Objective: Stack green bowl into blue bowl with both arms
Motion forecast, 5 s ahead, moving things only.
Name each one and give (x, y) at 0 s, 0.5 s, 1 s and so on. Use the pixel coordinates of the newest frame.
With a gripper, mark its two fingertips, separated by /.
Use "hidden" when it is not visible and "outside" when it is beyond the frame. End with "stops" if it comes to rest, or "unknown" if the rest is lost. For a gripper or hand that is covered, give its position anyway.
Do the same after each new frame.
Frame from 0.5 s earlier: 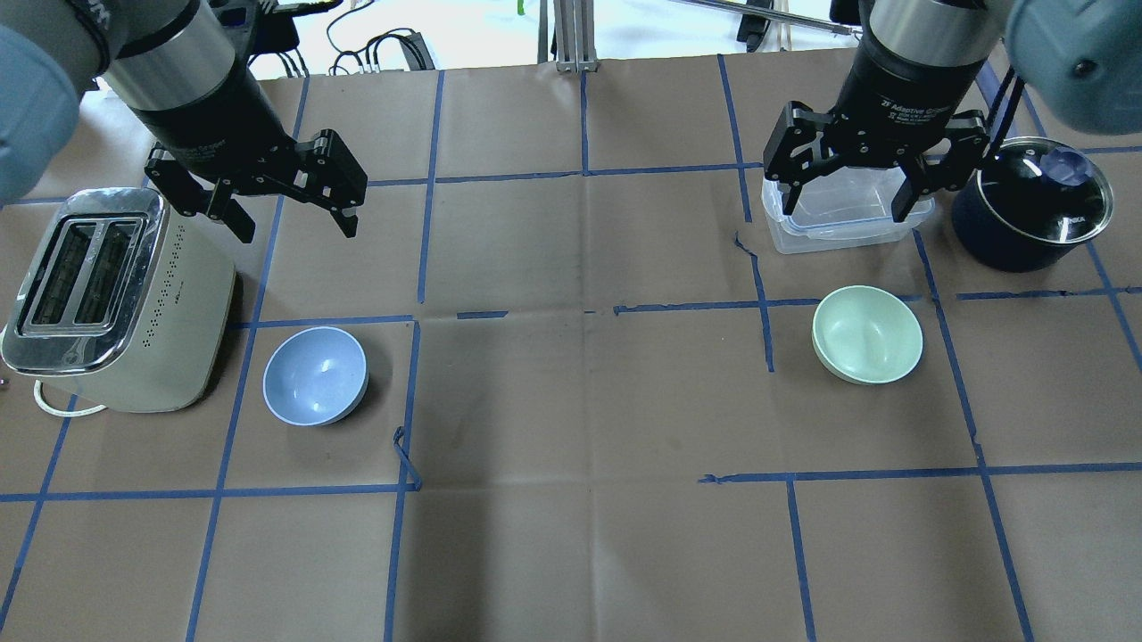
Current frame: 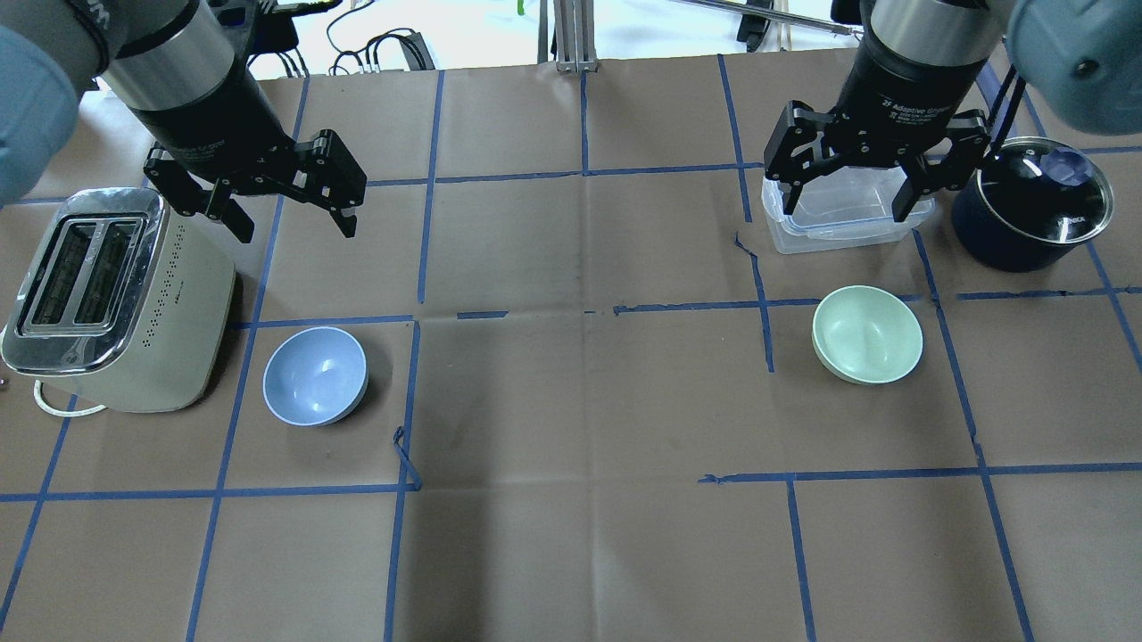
blue bowl: (316, 376) (316, 376) (316, 376) (316, 376) (316, 376) (316, 376) (317, 372) (334, 337) (451, 271) (482, 271) hidden
green bowl: (867, 335) (867, 335) (867, 335) (867, 335) (867, 335) (867, 335) (865, 335) (855, 332) (869, 297) (872, 263) (879, 219)
robot's left gripper: (255, 236)/(349, 230) (256, 236)/(350, 230) (257, 242)/(351, 238) (282, 289)/(363, 292) (307, 363)/(375, 365) (330, 386)/(389, 389) (347, 389)/(377, 391) (381, 338)/(384, 339) (503, 279)/(506, 279) (607, 304)/(610, 305) (616, 305)/(635, 311)
robot's right gripper: (790, 207)/(890, 215) (805, 209)/(904, 215) (946, 230)/(1040, 229) (959, 268)/(1043, 271) (879, 300)/(951, 301) (861, 340)/(929, 339) (872, 342)/(927, 342) (895, 338)/(907, 338) (918, 297)/(921, 297) (920, 249)/(923, 249) (940, 218)/(943, 219)

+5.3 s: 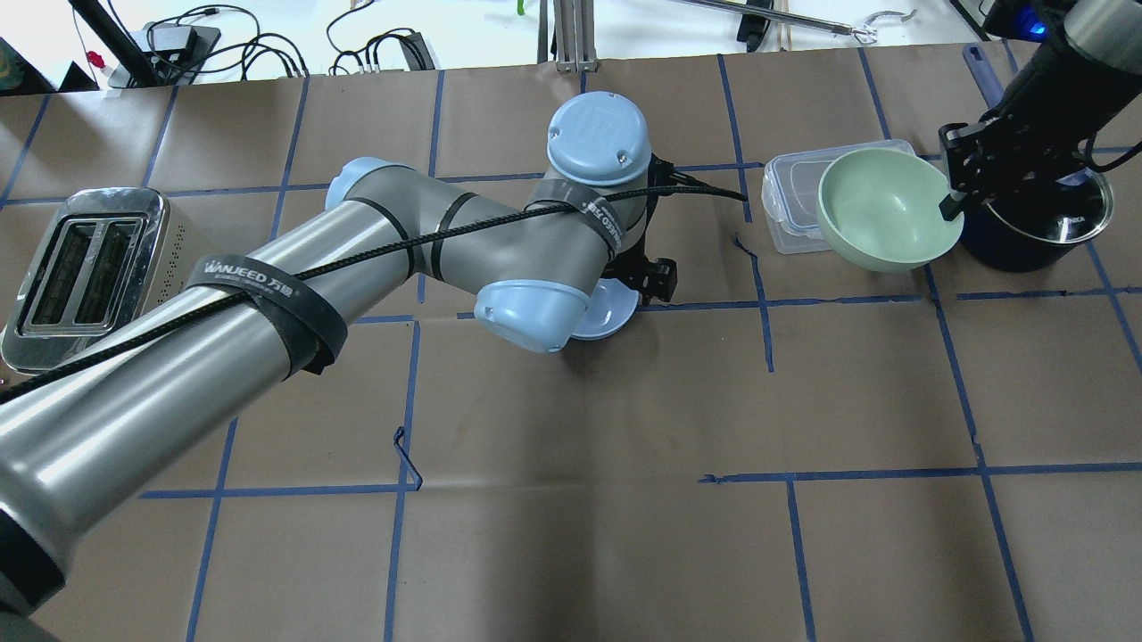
green bowl: (889, 209) (880, 207) (792, 195) (644, 206) (577, 236) (577, 254) (587, 275) (589, 287) stops
robot's left gripper: (584, 277)/(641, 296) (476, 251)/(552, 271) (350, 240)/(436, 248) (328, 250)/(415, 255) (326, 250)/(414, 256) (328, 247)/(416, 252) (330, 246)/(418, 251) (329, 244)/(416, 249) (327, 243)/(415, 248) (327, 242)/(415, 246) (322, 235)/(410, 237)
robot's right gripper: (945, 214)/(949, 215) (932, 213)/(936, 214) (809, 204)/(813, 205) (664, 227)/(668, 228) (623, 250)/(626, 251) (631, 272)/(635, 273) (636, 282)/(639, 283) (623, 269)/(653, 277) (642, 200)/(715, 219) (769, 201)/(866, 212) (802, 257)/(909, 266)

